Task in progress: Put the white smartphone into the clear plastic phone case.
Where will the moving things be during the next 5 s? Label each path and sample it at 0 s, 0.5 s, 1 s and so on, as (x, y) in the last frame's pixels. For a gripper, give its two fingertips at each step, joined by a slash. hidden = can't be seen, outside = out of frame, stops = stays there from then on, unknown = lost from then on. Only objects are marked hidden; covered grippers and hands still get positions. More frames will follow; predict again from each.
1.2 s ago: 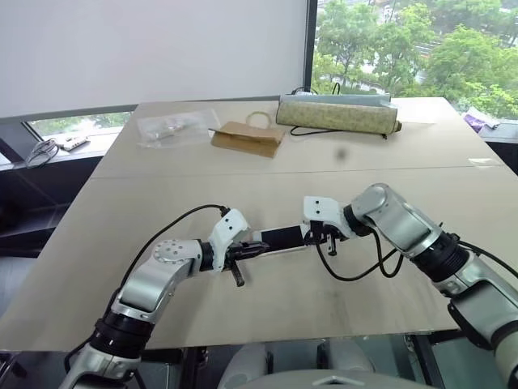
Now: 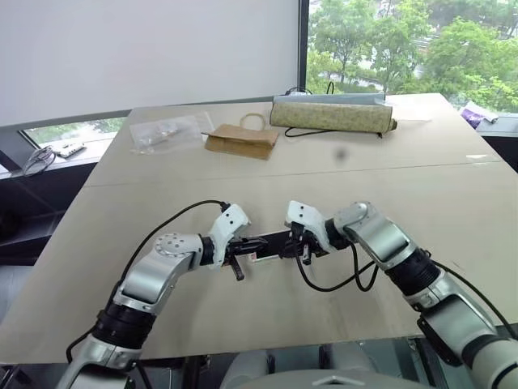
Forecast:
left gripper: (267, 244)/(265, 241) (267, 239)/(266, 236) (268, 234)/(267, 230) (267, 235)/(265, 231) (262, 240)/(260, 237) (258, 246)/(256, 242) (256, 242)/(254, 239) (256, 243)/(254, 239) (255, 244)/(253, 241) (258, 241)/(256, 238) (260, 241)/(259, 237)
right gripper: (280, 255)/(280, 251) (289, 244)/(289, 240) (300, 231)/(301, 228) (302, 229)/(303, 225) (302, 230)/(302, 227) (302, 231)/(303, 228) (307, 241)/(308, 238) (308, 246)/(308, 243) (308, 247)/(308, 244) (302, 244)/(303, 241) (294, 243)/(295, 240)

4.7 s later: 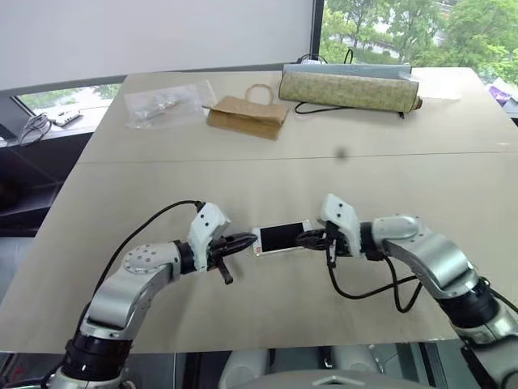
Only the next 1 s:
left gripper: (257, 238)/(256, 235) (262, 242)/(261, 239) (264, 238)/(252, 224)
right gripper: (296, 241)/(297, 238) (293, 244)/(294, 241) (319, 258)/(328, 237)

